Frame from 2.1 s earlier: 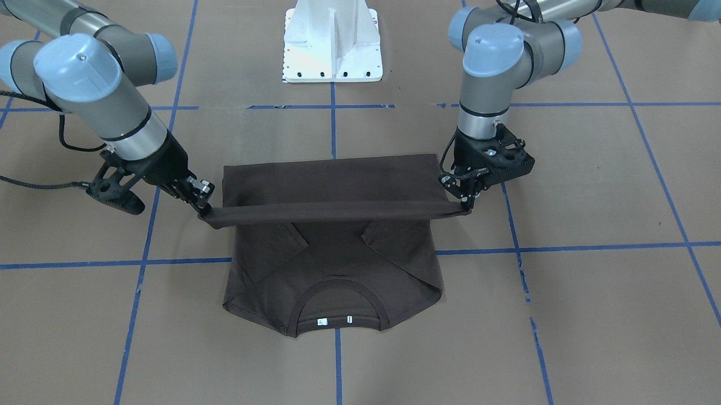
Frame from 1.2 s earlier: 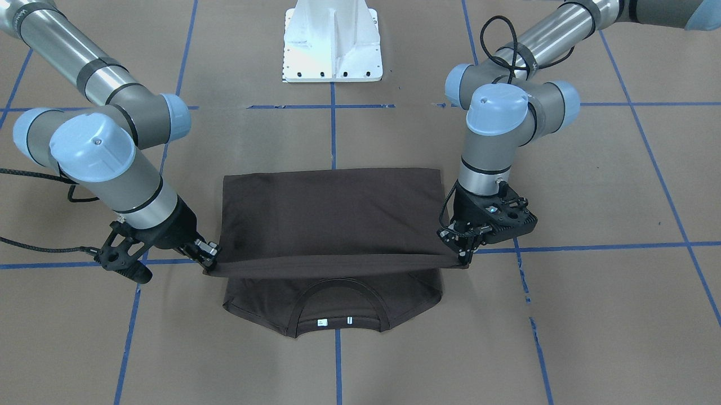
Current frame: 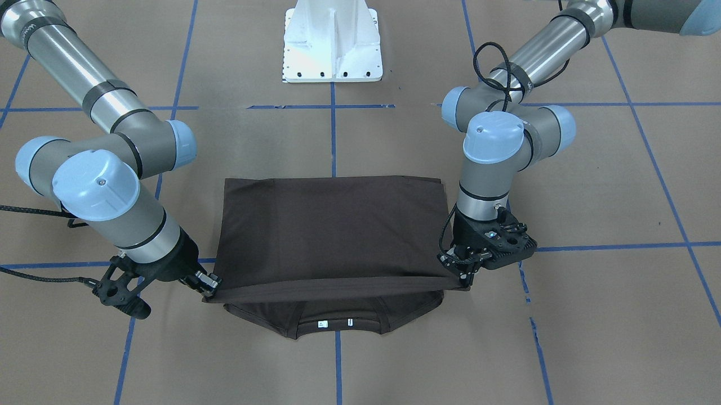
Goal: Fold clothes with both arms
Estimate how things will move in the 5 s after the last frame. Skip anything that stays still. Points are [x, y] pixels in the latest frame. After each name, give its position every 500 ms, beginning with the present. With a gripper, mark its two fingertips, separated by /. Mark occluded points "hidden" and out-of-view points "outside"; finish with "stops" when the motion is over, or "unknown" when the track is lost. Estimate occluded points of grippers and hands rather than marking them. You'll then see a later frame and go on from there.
dark brown T-shirt: [333, 249] [333, 251] [333, 253] [334, 254] [335, 255] [336, 255] [336, 255] [336, 255] [333, 251] [324, 235] [306, 198]
robot's left gripper: [465, 285]/[465, 285] [470, 294]/[469, 295] [469, 297]/[468, 297] [469, 300]/[467, 301] [486, 293]/[448, 306] [480, 290]/[439, 303] [473, 285]/[431, 297] [472, 284]/[430, 296] [471, 284]/[429, 296] [469, 284]/[427, 296] [463, 279]/[421, 291]
robot's right gripper: [212, 295]/[211, 294] [209, 305]/[208, 305] [209, 309]/[208, 309] [211, 311]/[209, 310] [223, 316]/[196, 302] [245, 261]/[209, 251] [249, 200]/[216, 194] [247, 194]/[217, 189] [234, 190]/[226, 189] [234, 157]/[233, 157] [239, 74]/[239, 74]

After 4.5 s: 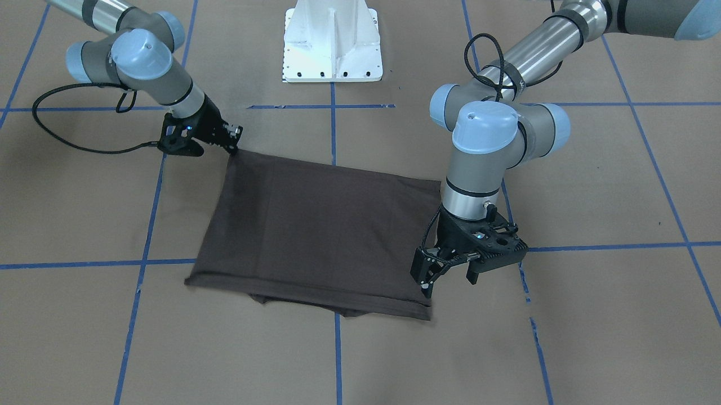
dark brown T-shirt: [323, 234] [305, 194] [287, 158] [287, 158] [287, 158] [287, 158] [289, 158] [291, 159] [294, 160] [308, 177] [330, 209]
robot's left gripper: [469, 283]/[427, 295] [463, 279]/[421, 290] [438, 233]/[398, 240] [403, 162]/[374, 172] [403, 153]/[380, 165] [407, 151]/[385, 163] [408, 151]/[389, 162] [399, 156]/[395, 159] [399, 151]/[399, 151] [419, 185]/[418, 185] [434, 269]/[434, 270]
robot's right gripper: [234, 151]/[233, 151] [241, 68]/[240, 68] [264, 49]/[243, 51] [258, 93]/[226, 95] [256, 106]/[224, 109] [256, 109]/[225, 111] [256, 109]/[225, 111] [255, 109]/[224, 112] [254, 110]/[223, 112] [252, 111]/[221, 113] [248, 116]/[217, 117]

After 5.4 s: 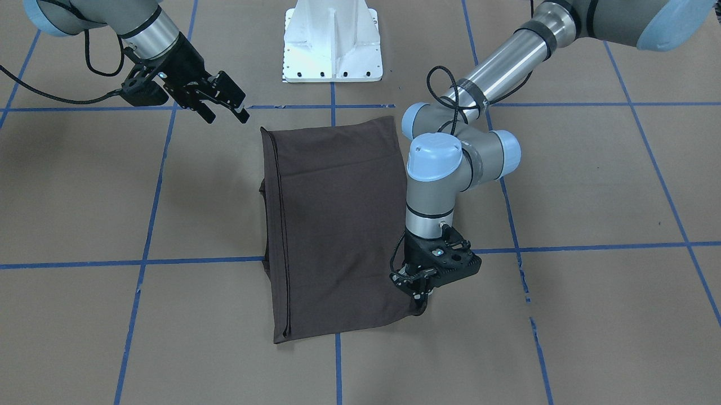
robot's left gripper: [421, 304]/[420, 304] [443, 322]/[426, 328] [466, 304]/[423, 315] [481, 243]/[434, 248] [477, 224]/[432, 227] [476, 224]/[431, 226] [475, 224]/[430, 226] [469, 223]/[424, 225] [468, 223]/[423, 224] [464, 221]/[419, 222] [461, 220]/[416, 220]
robot's right gripper: [246, 121]/[214, 122] [243, 129]/[211, 128] [245, 148]/[208, 150] [280, 148]/[240, 150] [286, 149]/[247, 150] [283, 150]/[246, 150] [282, 147]/[245, 146] [277, 147]/[240, 146] [271, 149]/[234, 146] [257, 157]/[219, 153] [246, 169]/[206, 165]

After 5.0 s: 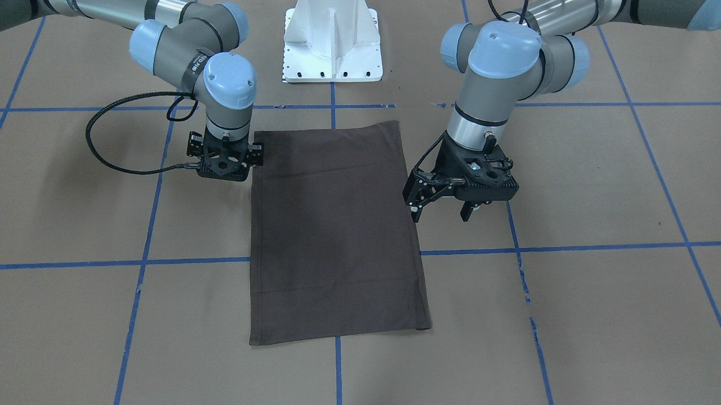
robot's left gripper: [461, 220]/[416, 220] [458, 207]/[418, 210] [430, 160]/[402, 168] [409, 129]/[383, 141] [404, 121]/[380, 132] [404, 124]/[382, 135] [402, 127]/[382, 137] [392, 130]/[386, 133] [388, 129]/[387, 130] stops
robot's right gripper: [246, 169]/[206, 164] [263, 167]/[221, 167] [273, 145]/[230, 148] [274, 139]/[230, 143] [272, 140]/[228, 144] [271, 137]/[228, 141] [270, 135]/[226, 140] [266, 136]/[223, 140] [264, 136]/[221, 140] [281, 129]/[241, 125] [302, 124]/[269, 115]

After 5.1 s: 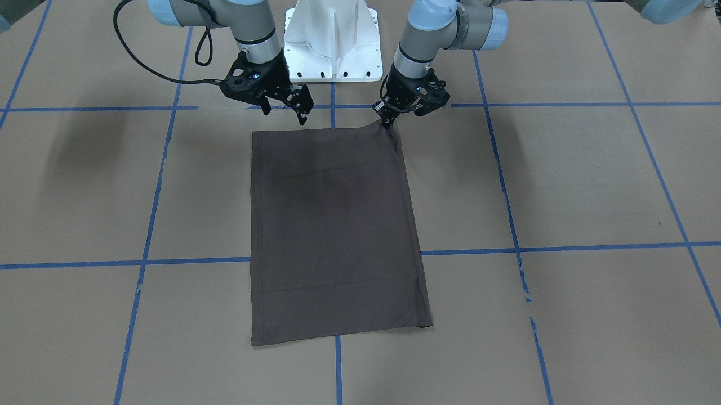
robot's right gripper: [303, 125]/[271, 115] [298, 141]/[268, 128] [303, 146]/[273, 131] [300, 146]/[271, 131] [296, 145]/[267, 131] stops

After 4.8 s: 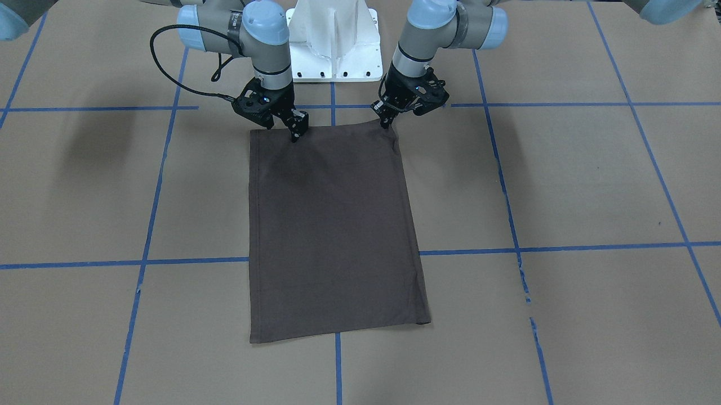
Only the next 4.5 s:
dark brown T-shirt: [332, 228] [332, 228] [332, 228] [331, 227] [330, 211] [330, 195] [329, 186] [329, 204] [329, 222] [330, 230]
robot's left gripper: [385, 127]/[384, 128] [385, 127]/[384, 127] [384, 127]/[383, 127] [383, 126]/[382, 127] [385, 120]/[384, 121] [379, 90]/[378, 90] [375, 81]/[374, 81] [386, 120]/[385, 121] [393, 188]/[392, 189] [401, 225]/[399, 226]
robot's right gripper: [294, 140]/[271, 129] [293, 141]/[275, 132] [286, 141]/[281, 139] [287, 141]/[286, 141] [289, 131]/[288, 130] [287, 100]/[286, 100] [287, 104]/[286, 103] [285, 151]/[283, 151] [286, 208]/[285, 207] [290, 246]/[289, 245]

